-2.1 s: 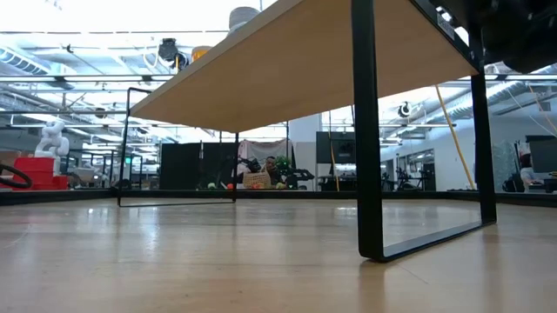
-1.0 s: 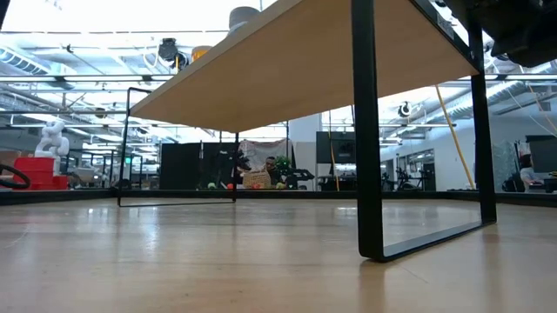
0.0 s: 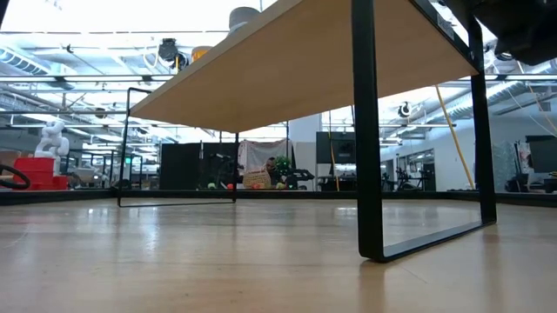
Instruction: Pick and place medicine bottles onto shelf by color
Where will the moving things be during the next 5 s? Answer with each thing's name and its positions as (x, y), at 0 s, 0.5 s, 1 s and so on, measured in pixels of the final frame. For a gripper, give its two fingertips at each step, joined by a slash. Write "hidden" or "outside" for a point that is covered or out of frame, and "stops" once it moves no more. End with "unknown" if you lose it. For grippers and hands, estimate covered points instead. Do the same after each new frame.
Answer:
robot's right gripper: outside outside outside outside outside outside outside outside outside outside/(363, 7) outside/(364, 11)

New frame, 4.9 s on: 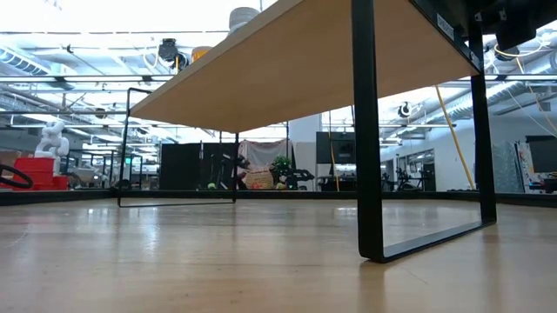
robot's left gripper: outside outside outside outside outside outside outside (134, 7)/(134, 7) (131, 29)/(131, 29) (125, 45)/(125, 45) (131, 59)/(131, 59)
robot's right gripper: outside/(364, 11) outside/(361, 15) outside outside outside (407, 20)/(407, 20) (411, 50)/(411, 50) (420, 68)/(420, 68) (427, 76)/(427, 76) (431, 73)/(431, 73) (437, 69)/(437, 69)

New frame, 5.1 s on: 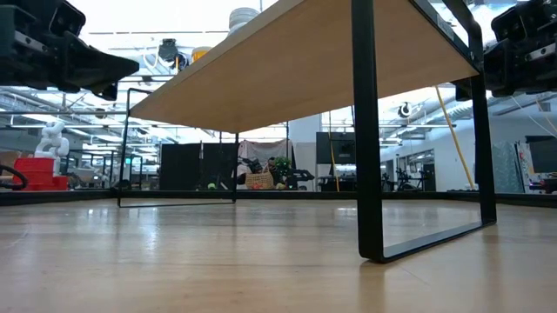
robot's left gripper: (134, 62)/(134, 62) (135, 68)/(135, 68) (126, 57)/(126, 57) (120, 54)/(119, 54) (125, 65)/(125, 65) stops

